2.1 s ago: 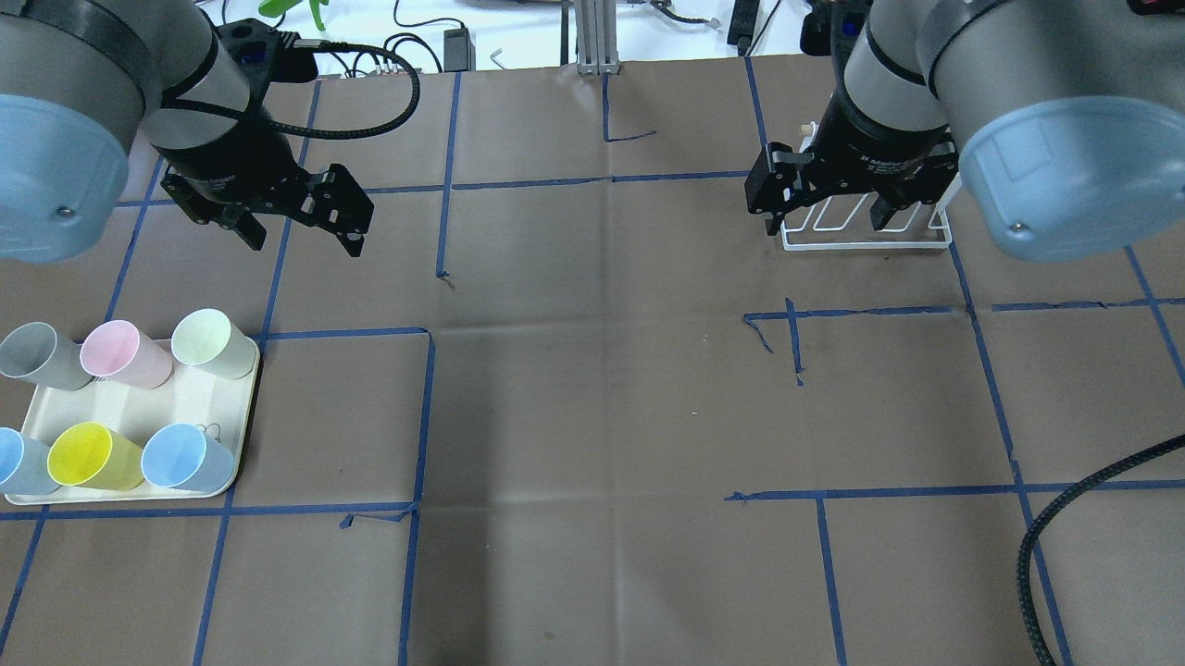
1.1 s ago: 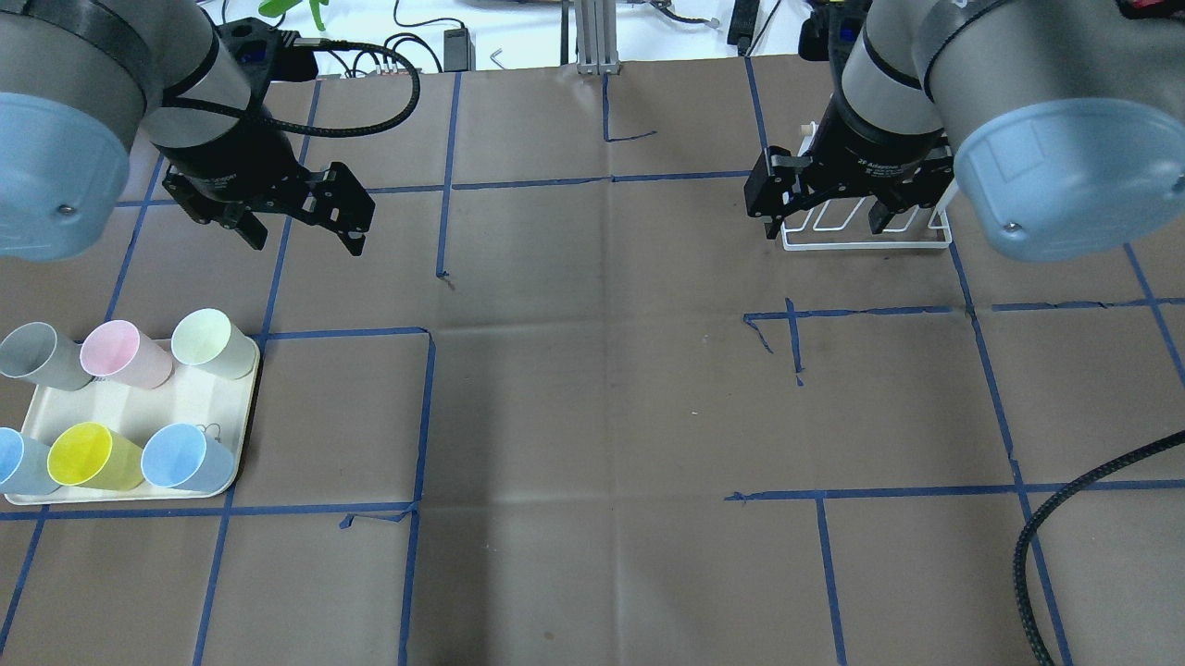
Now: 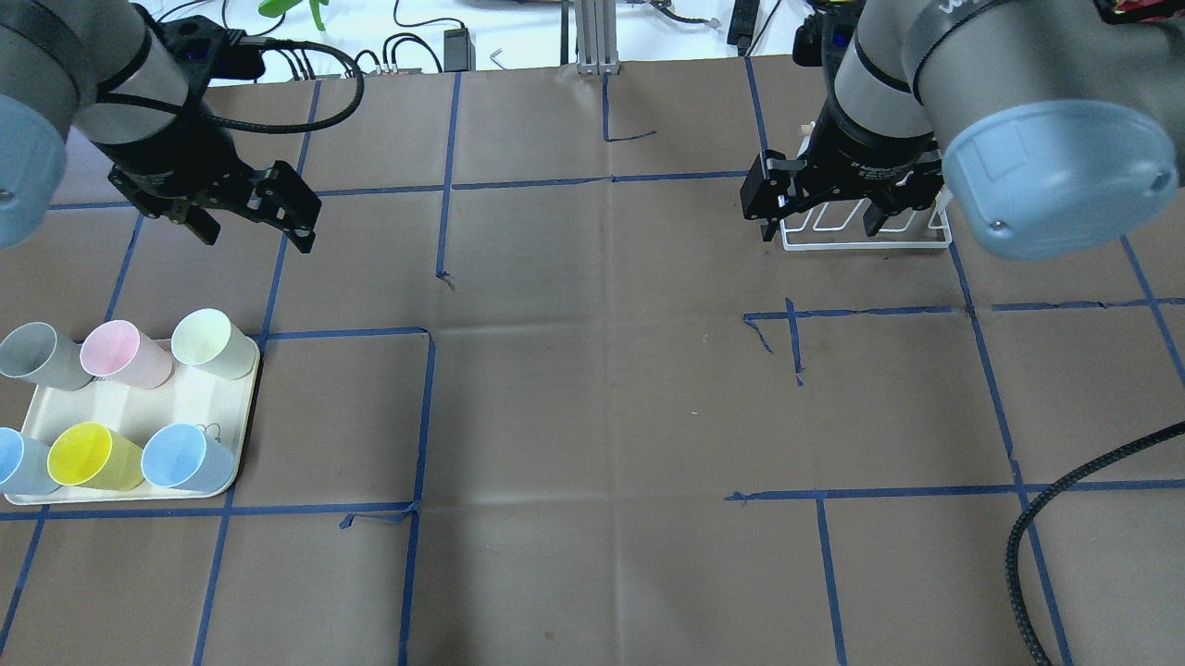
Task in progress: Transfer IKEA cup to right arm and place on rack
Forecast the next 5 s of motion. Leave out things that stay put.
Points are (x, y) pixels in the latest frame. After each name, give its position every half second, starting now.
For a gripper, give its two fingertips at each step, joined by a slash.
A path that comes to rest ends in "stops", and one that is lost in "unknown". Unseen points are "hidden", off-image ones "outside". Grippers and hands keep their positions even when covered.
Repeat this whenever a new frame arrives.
white cup: (215, 344) (215, 344) (215, 344) (215, 344) (215, 344) (215, 344) (214, 344) (206, 349) (191, 335) (159, 284) (175, 228)
robot's left gripper: (209, 238)/(296, 245) (84, 257)/(168, 260) (92, 280)/(170, 281) (137, 306)/(209, 305) (173, 329)/(240, 328) (192, 339)/(257, 338) (193, 342)/(253, 341) (216, 343)/(233, 343) (209, 326)/(210, 326) (162, 269)/(164, 269) (184, 221)/(186, 221)
robot's right gripper: (768, 235)/(861, 231) (768, 235)/(862, 231) (768, 234)/(861, 230) (760, 225)/(853, 224) (751, 200)/(841, 212) (722, 161)/(804, 191) (678, 131)/(743, 183) (640, 128)/(685, 196) (630, 127)/(658, 204) (638, 117)/(656, 199) (638, 120)/(656, 201)

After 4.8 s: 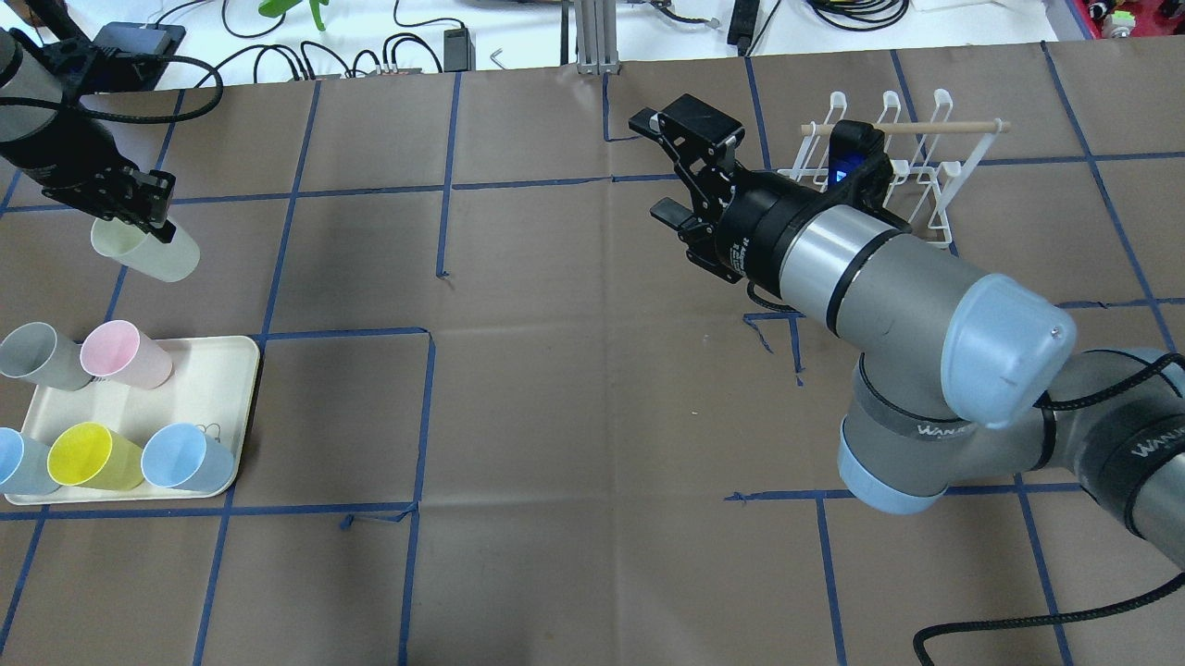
white cup: (146, 246) (228, 194) (342, 99) (429, 75) (502, 113) (527, 145) (533, 149) stops
robot's left gripper: (164, 236)/(166, 236) (249, 180)/(250, 180) (354, 98)/(355, 98) (432, 76)/(434, 77) (509, 143)/(510, 144) (529, 176)/(530, 177) (533, 180)/(534, 181) stops
robot's right gripper: (638, 120)/(656, 201) (639, 121)/(657, 202) (647, 132)/(664, 211) (652, 133)/(669, 211) (659, 135)/(667, 217) (674, 136)/(671, 223) (643, 147)/(645, 230) (609, 126)/(614, 209) (588, 121)/(594, 204) (570, 115)/(577, 197) (561, 108)/(568, 190)

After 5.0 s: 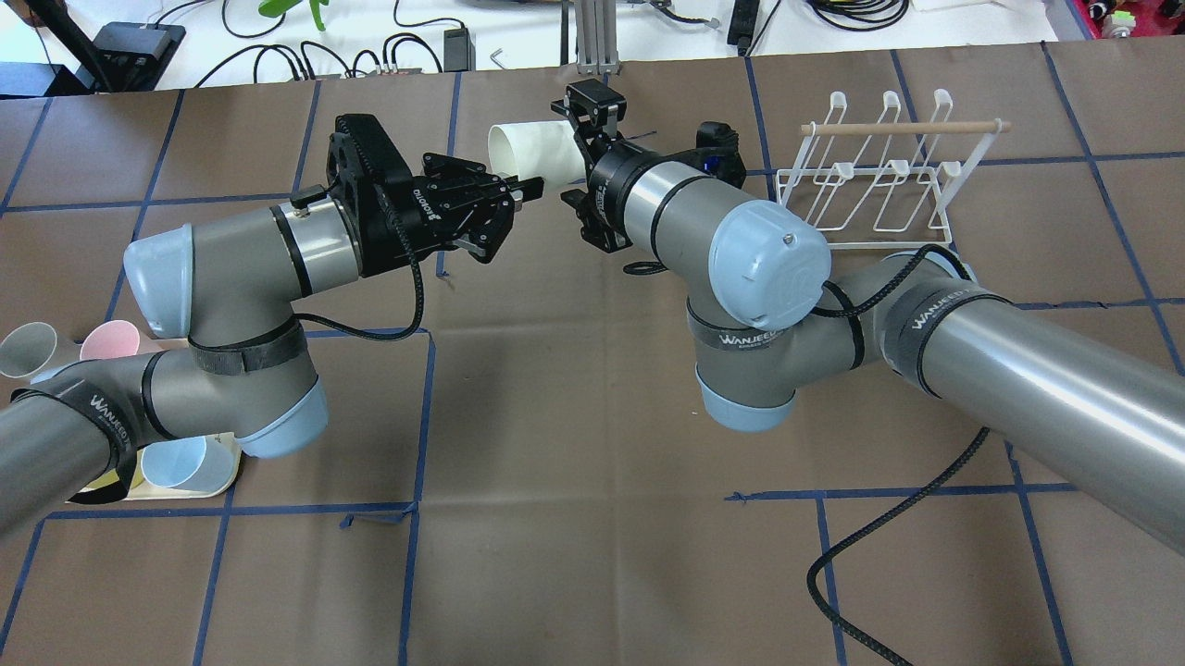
white cup: (539, 154) (539, 154) (538, 154) (536, 155) (535, 156) (536, 157) (564, 145) (647, 106) (729, 68) (834, 51) (851, 47)
robot's left gripper: (539, 183)/(540, 184) (539, 183)/(540, 184) (539, 183)/(540, 184) (538, 182)/(539, 183) (536, 176)/(539, 180) (521, 160)/(547, 192) (472, 141)/(519, 195) (401, 127)/(451, 172) (340, 126)/(401, 155) (309, 95)/(378, 116) (296, 160)/(379, 164)
robot's right gripper: (562, 109)/(569, 191) (547, 108)/(556, 189) (545, 113)/(554, 187) (543, 119)/(550, 180) (540, 119)/(547, 179) (541, 119)/(549, 178) (549, 110)/(556, 170) (635, 55)/(647, 114) (738, 14)/(775, 53) (829, 6)/(879, 23) outside/(899, 4)

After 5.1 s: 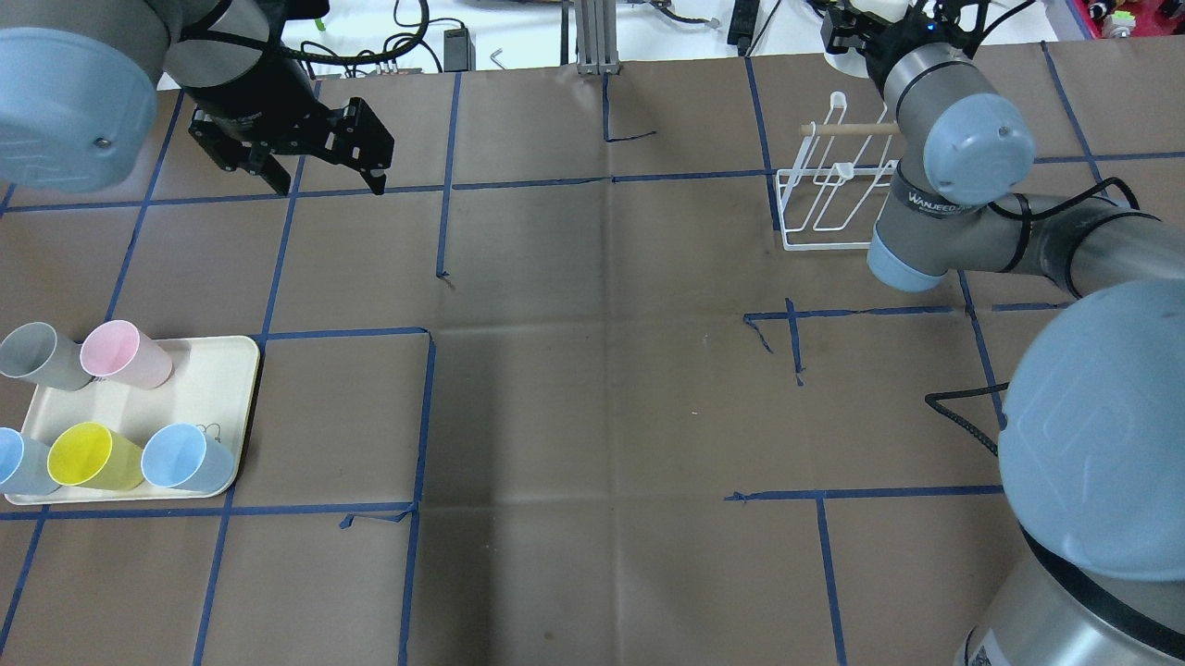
white cup: (854, 46) (845, 66) (836, 85) (831, 100) (828, 113) (826, 120) hidden hidden (826, 120) stops
robot's left gripper: (292, 182)/(378, 182) (271, 228)/(363, 221) (208, 261)/(299, 254) (112, 339)/(201, 338) (58, 401)/(144, 400) (87, 415)/(167, 416) (140, 441)/(214, 444) (164, 455)/(235, 457) (168, 458)/(236, 460) (177, 456)/(230, 458) (198, 454)/(207, 455)
robot's right gripper: (844, 3)/(898, 8) (836, 34)/(888, 37) (818, 59)/(869, 61) (807, 66)/(875, 68) (816, 39)/(887, 41) outside outside/(876, 12) (723, 17)/(787, 70) (712, 50)/(730, 133) (709, 56)/(712, 144) (709, 61)/(712, 148)

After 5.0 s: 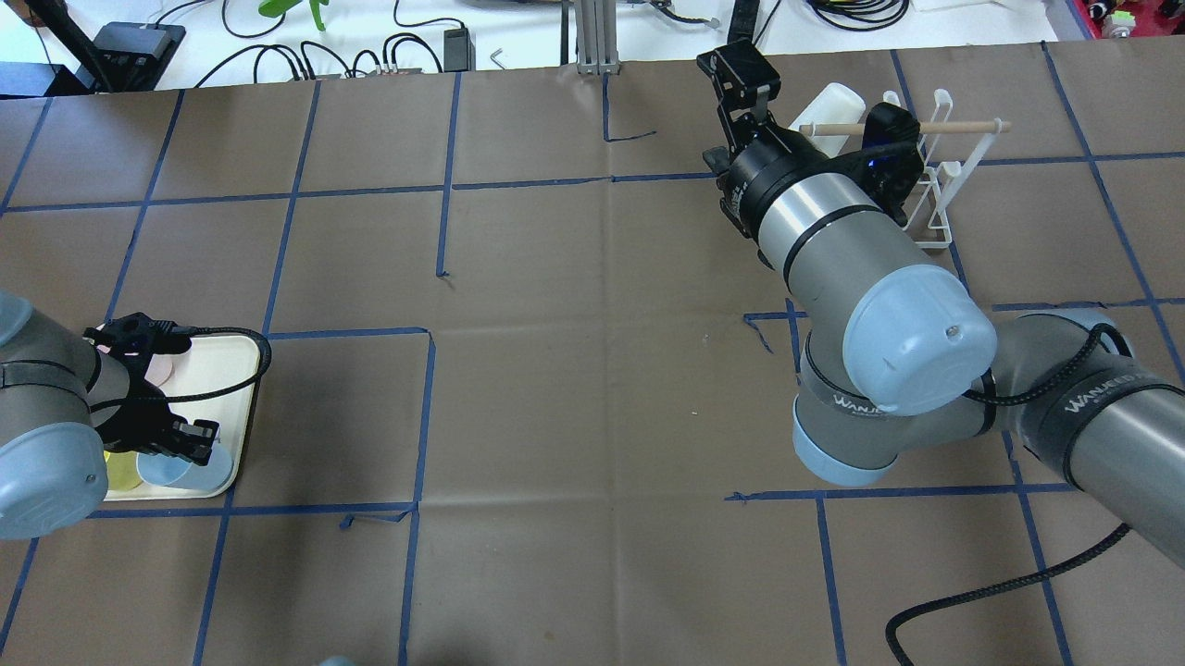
light blue cup: (185, 461) (143, 413) (96, 307) (182, 167) (292, 53) (421, 32) (480, 84) (522, 109) (541, 130) stops
robot's left gripper: (198, 455)/(210, 456) (162, 415)/(163, 415) (110, 304)/(112, 304) (177, 170)/(179, 170) (285, 57)/(286, 57) (413, 38)/(414, 38) (471, 105)/(471, 107) (516, 135)/(517, 137) (532, 159)/(533, 160) stops
robot's right gripper: (709, 60)/(712, 148) (709, 60)/(712, 147) (709, 60)/(712, 147) (708, 61)/(711, 148) (708, 60)/(711, 147) (707, 60)/(710, 147) (701, 62)/(705, 149) (664, 87)/(669, 174) (633, 101)/(636, 190) (607, 111)/(608, 200) (571, 104)/(577, 191)

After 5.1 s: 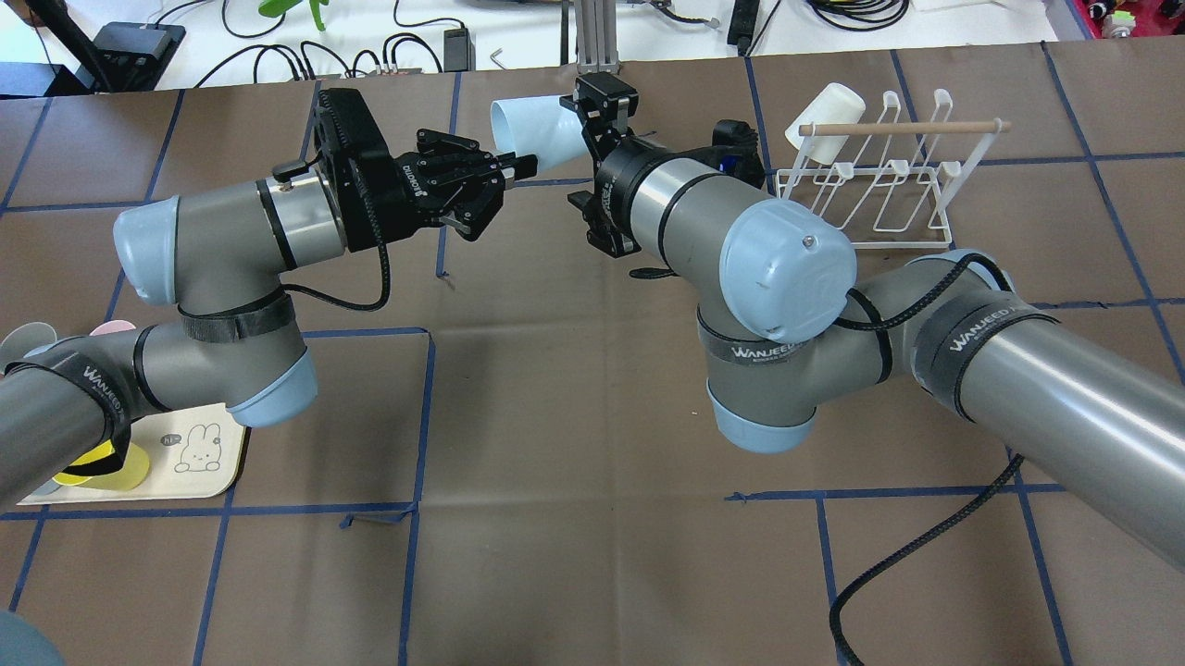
light blue cup: (542, 131) (542, 131) (542, 131) (542, 131) (542, 130) (541, 129) (544, 123) (554, 110) (564, 97) (655, 63) (740, 47)
robot's left gripper: (534, 161)/(534, 163) (534, 161)/(535, 163) (534, 161)/(535, 162) (534, 161)/(535, 162) (534, 160)/(535, 161) (530, 153)/(533, 157) (512, 135)/(536, 172) (486, 124)/(525, 180) (387, 101)/(429, 148) (327, 92)/(377, 126) (321, 64)/(380, 88)
robot's right gripper: (567, 101)/(574, 188) (555, 92)/(566, 177) (550, 87)/(560, 172) (549, 84)/(560, 169) (548, 88)/(557, 163) (546, 92)/(554, 153) (546, 90)/(554, 152) (547, 89)/(555, 150) (588, 45)/(599, 107) (672, 13)/(695, 67) outside/(817, 35)

